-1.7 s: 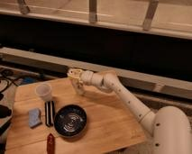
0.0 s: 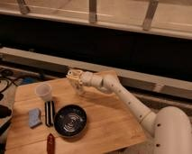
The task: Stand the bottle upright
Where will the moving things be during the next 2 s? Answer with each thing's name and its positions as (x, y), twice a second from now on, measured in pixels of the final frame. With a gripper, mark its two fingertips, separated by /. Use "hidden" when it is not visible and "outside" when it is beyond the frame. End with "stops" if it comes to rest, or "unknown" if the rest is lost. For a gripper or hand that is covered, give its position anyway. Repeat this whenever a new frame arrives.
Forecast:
small clear bottle with white cap: (76, 84) (77, 84) (77, 84) (76, 84) (81, 84)
robot's right gripper: (68, 75)/(69, 74) (69, 75)/(69, 74) (66, 79)/(70, 71) (65, 83)/(73, 68) (73, 79)/(83, 64)

